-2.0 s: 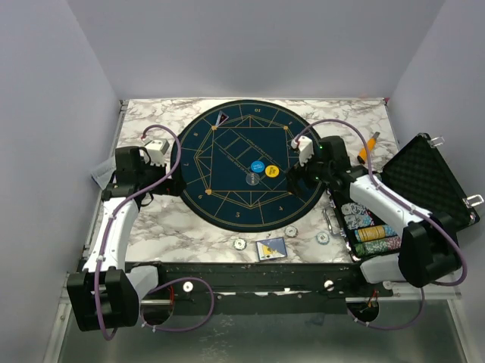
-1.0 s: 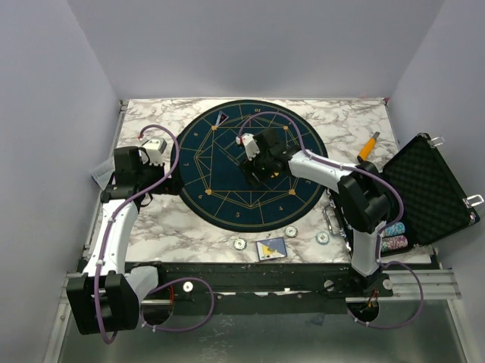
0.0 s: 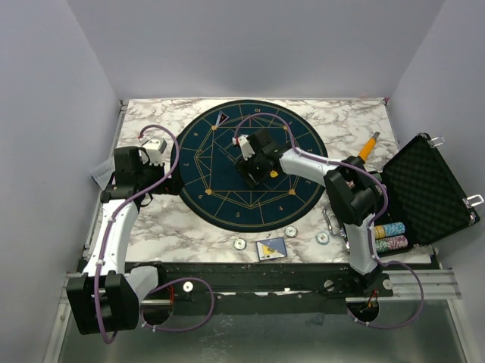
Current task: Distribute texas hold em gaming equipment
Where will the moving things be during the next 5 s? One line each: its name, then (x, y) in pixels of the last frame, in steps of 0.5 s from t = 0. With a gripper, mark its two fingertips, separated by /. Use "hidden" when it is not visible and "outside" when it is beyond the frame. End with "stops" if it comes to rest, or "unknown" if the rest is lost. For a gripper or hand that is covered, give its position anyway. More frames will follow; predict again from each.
right gripper: (249, 185)/(256, 180) (250, 181)/(257, 177) (251, 178)/(258, 174) (255, 171)/(262, 168) (269, 150)/(277, 148) (284, 130)/(291, 128) (285, 125)/(295, 123) (283, 120)/(299, 118) (264, 152)/(278, 145) (256, 171)/(267, 163) (256, 172)/(266, 165)

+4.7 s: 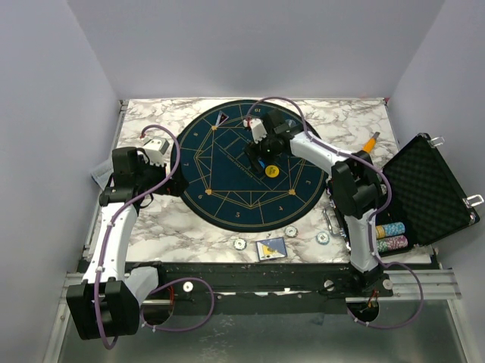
blue small blind button: (258, 166) (258, 166) (258, 166) (252, 168) (245, 170) hidden hidden hidden hidden (275, 199) (275, 199)
left gripper: (186, 190)/(185, 178) (186, 190)/(185, 178) (186, 190)/(185, 178) (186, 190)/(184, 178) (183, 190)/(182, 178) (176, 189)/(174, 177) stops
right gripper: (257, 172)/(267, 164) (256, 172)/(265, 165) (255, 172)/(263, 166) (250, 173)/(258, 167) (243, 180)/(251, 175) (246, 206)/(254, 200) (256, 205)/(263, 199) (266, 205)/(273, 199) (273, 205)/(282, 198) (273, 190)/(285, 182) (272, 175)/(283, 168)

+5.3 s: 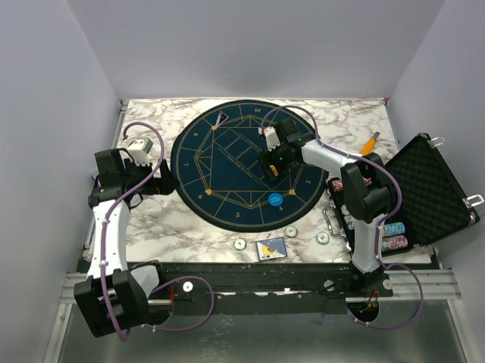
yellow big blind button: (272, 171) (272, 171) (261, 171) (218, 163) (201, 163) stops
left gripper: (177, 189)/(176, 178) (177, 189)/(176, 178) (171, 185)/(168, 175) (161, 182)/(158, 173) (158, 181)/(155, 172) (159, 181)/(156, 172) (161, 182)/(158, 173) (172, 191)/(173, 182) (198, 212)/(207, 203) (221, 249)/(228, 233) (240, 259)/(244, 239)
right gripper: (270, 178)/(279, 171) (270, 175)/(277, 171) (258, 175)/(266, 171) (216, 168)/(224, 165) (200, 168)/(208, 164) (199, 169)/(208, 165) (210, 167)/(223, 160) (239, 173)/(254, 165) (297, 192)/(310, 186) (308, 193)/(320, 187) (311, 193)/(323, 187)

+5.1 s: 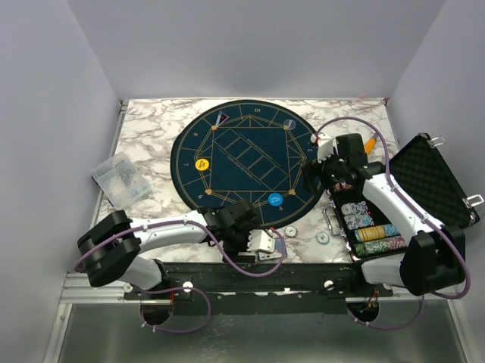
left gripper: (244, 259)/(247, 239) (244, 256)/(246, 239) (243, 253)/(245, 239) (242, 251)/(244, 240) (243, 246)/(244, 235) (243, 230)/(245, 219) (243, 222)/(245, 211) (238, 244)/(243, 228) (238, 251)/(242, 236) stops

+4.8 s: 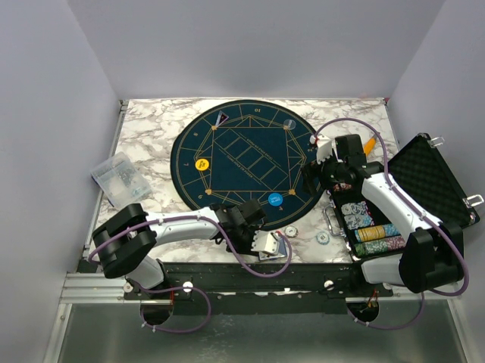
left gripper: (239, 252)/(242, 240) (239, 242)/(242, 231) (241, 227)/(244, 216) (228, 213)/(234, 203) (199, 204)/(211, 196) (183, 202)/(196, 194) (176, 201)/(189, 193) stops
right gripper: (311, 193)/(324, 187) (311, 193)/(324, 187) (311, 193)/(324, 187) (302, 196)/(313, 189) (278, 206)/(286, 196) (256, 217)/(259, 205) (246, 221)/(248, 208) (245, 220)/(247, 208) (245, 218)/(247, 208) (246, 215)/(248, 206) (250, 206)/(252, 197)

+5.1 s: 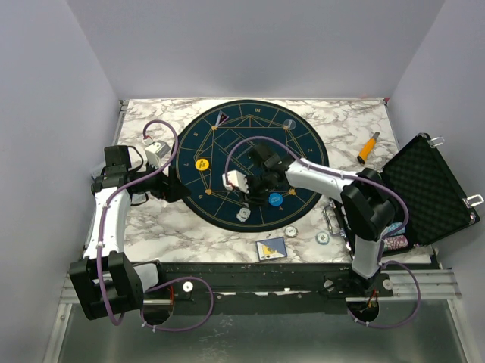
white poker chip: (244, 213) (244, 213) (244, 213) (244, 213) (244, 213) (244, 213) (244, 213) hidden hidden hidden (264, 203)
right gripper: (251, 203)/(253, 194) (267, 180)/(270, 172) (283, 157)/(287, 150) (299, 134)/(305, 128) (296, 135)/(308, 129) (262, 176)/(272, 168) (254, 211)/(258, 199) (249, 215)/(252, 204) (247, 218)/(249, 207) (256, 213)/(258, 203) (265, 208)/(267, 198)

